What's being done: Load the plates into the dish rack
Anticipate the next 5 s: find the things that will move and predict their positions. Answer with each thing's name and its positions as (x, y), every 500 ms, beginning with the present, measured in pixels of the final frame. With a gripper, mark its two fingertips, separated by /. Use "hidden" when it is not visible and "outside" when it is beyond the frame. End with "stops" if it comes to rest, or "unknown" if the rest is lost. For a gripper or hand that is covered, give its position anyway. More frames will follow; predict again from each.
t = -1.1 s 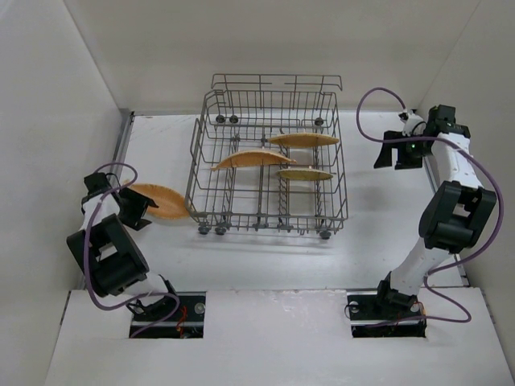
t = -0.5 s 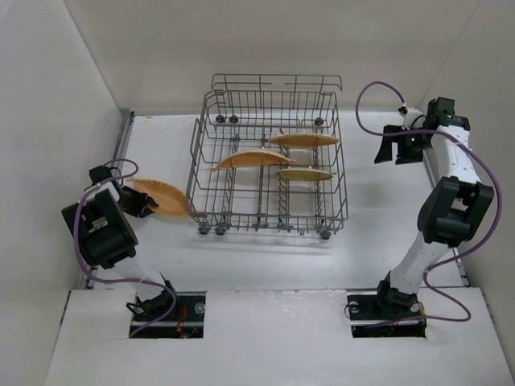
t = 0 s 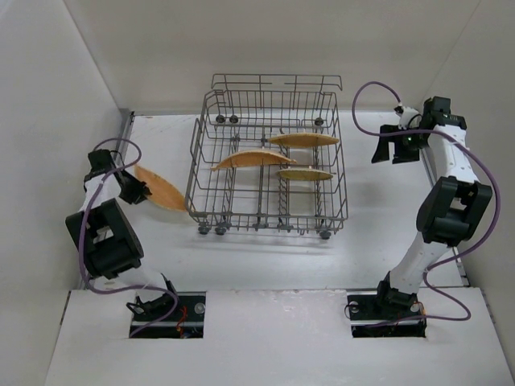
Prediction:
orange leaf-shaped woven plate: (163, 191) (130, 147) (152, 103) (195, 112) (232, 132) (244, 159) (245, 177) (246, 184) (249, 185) (251, 187) (251, 190)
robot's left gripper: (148, 195)/(149, 193) (114, 153)/(116, 152) (135, 100)/(137, 101) (184, 96)/(186, 98) (221, 123)/(222, 126) (232, 153)/(233, 155) (242, 168)/(243, 170) (246, 172)/(246, 174) (251, 171)/(251, 173) (252, 176)/(253, 178) (255, 182)/(255, 184)
robot's right gripper: (373, 161)/(392, 162) (367, 158)/(386, 158) (364, 165)/(382, 165) (364, 166)/(382, 167) (363, 169)/(381, 169) (364, 171)/(382, 171) (367, 174)/(386, 175) (369, 177)/(387, 178) (371, 177)/(390, 178) (377, 177)/(396, 179) (379, 180)/(397, 181)

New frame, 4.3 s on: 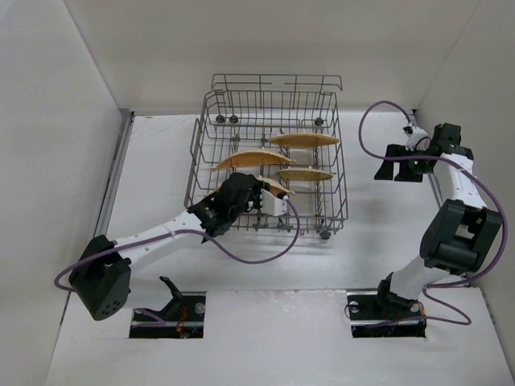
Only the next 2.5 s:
robot's left gripper: (253, 175)/(253, 178) (254, 181)/(254, 183) (256, 175)/(258, 191) (251, 158)/(257, 179) (198, 106)/(225, 129) (145, 137)/(177, 140)
robot's right gripper: (376, 177)/(394, 179) (378, 179)/(397, 180) (380, 178)/(399, 178) (378, 176)/(397, 177) (358, 166)/(377, 163) (369, 136)/(394, 135)

